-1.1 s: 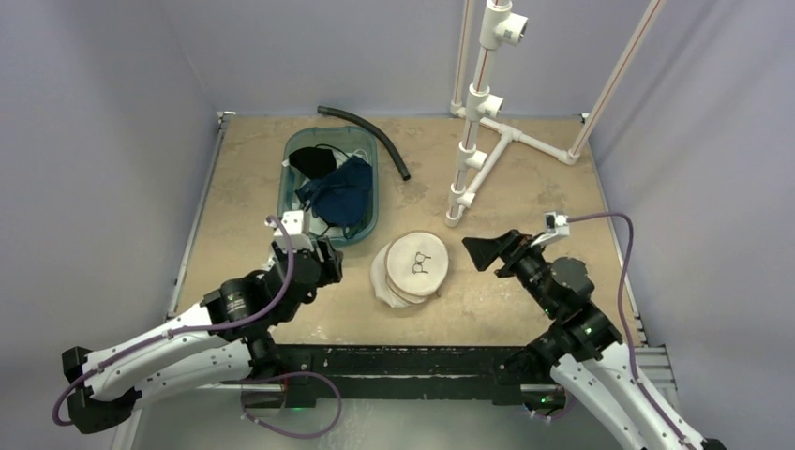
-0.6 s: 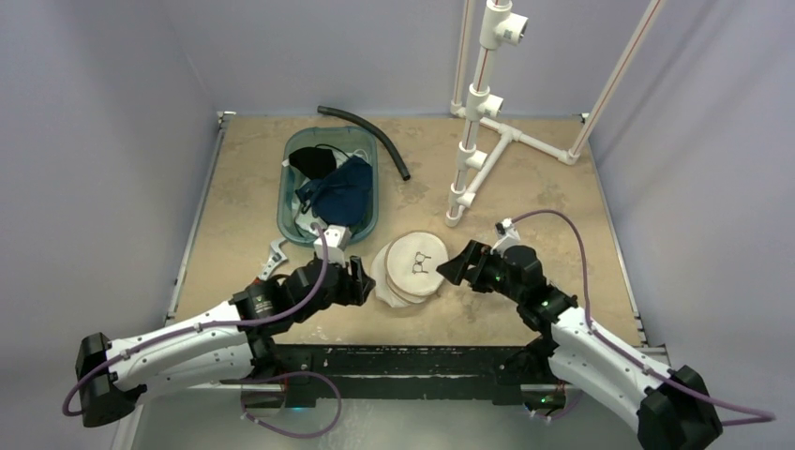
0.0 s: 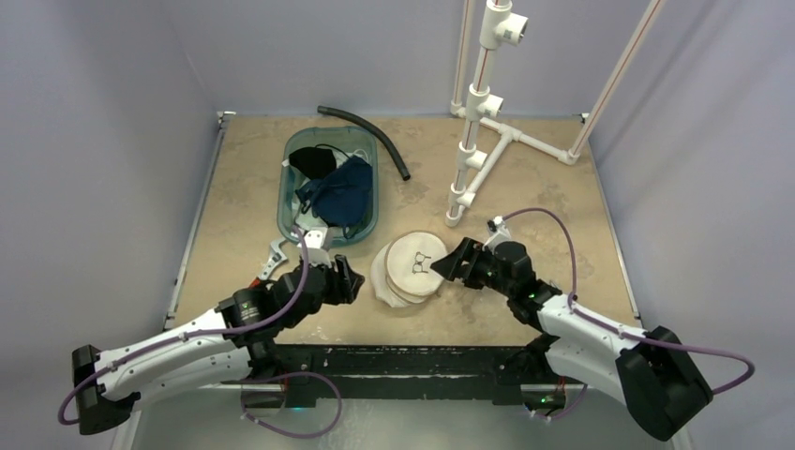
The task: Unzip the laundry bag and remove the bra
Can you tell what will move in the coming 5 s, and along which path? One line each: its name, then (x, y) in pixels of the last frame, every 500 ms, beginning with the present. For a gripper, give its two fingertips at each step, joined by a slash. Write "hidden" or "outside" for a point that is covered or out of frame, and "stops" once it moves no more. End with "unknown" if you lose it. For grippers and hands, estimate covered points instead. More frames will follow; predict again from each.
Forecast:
robot's left gripper: (344, 274)/(362, 277) (301, 256)/(323, 252) (260, 242)/(301, 228) (252, 251)/(291, 232) (260, 240)/(294, 218) (291, 160)/(330, 149) (293, 137)/(340, 136) (248, 194)/(289, 184) (264, 191)/(299, 180) (255, 226)/(284, 211) (289, 216)/(301, 208)
robot's right gripper: (432, 264)/(450, 269) (463, 230)/(486, 228) (495, 211)/(517, 219) (498, 216)/(524, 217) (506, 225)/(532, 225) (498, 224)/(525, 226) (502, 222)/(530, 224) (485, 219)/(513, 222) stops

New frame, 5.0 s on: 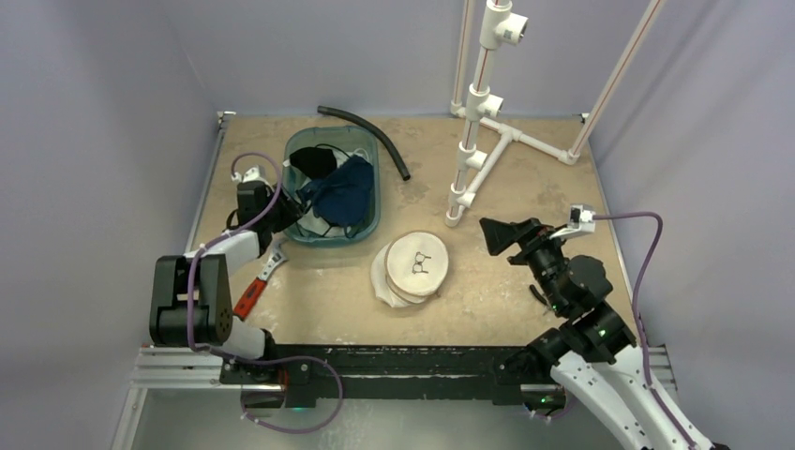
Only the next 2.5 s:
teal plastic bin of clothes: (330, 185) (350, 178) stops
robot's left gripper: (291, 215)/(304, 208) (289, 196)/(315, 181) (231, 224)/(261, 201) (239, 227)/(275, 214) (261, 219)/(297, 216) (258, 213)/(293, 208)
robot's right gripper: (483, 218)/(509, 222) (478, 214)/(506, 219) (493, 197)/(525, 213) (522, 190)/(551, 211) (522, 192)/(555, 204) (516, 194)/(551, 202)

